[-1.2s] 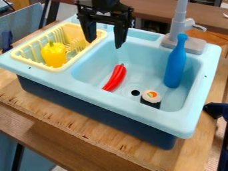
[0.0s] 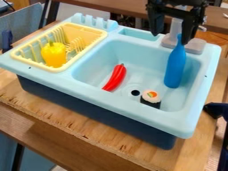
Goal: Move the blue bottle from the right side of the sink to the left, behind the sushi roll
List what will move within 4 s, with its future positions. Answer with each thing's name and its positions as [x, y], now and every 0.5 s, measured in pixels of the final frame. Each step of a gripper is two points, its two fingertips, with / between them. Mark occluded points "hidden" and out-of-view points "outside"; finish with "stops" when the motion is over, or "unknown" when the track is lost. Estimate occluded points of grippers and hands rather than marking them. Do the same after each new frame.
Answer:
blue bottle: [176, 64] [176, 64] [176, 64] [168, 63] [160, 62] [147, 60] [149, 61] stops
black robot gripper: [156, 35]/[184, 44] [160, 41]/[186, 49] [165, 46]/[187, 53] [160, 46]/[177, 51] [155, 45]/[166, 48] [141, 44]/[153, 47] [140, 45]/[158, 50] [137, 43]/[160, 48] [130, 29]/[155, 33]

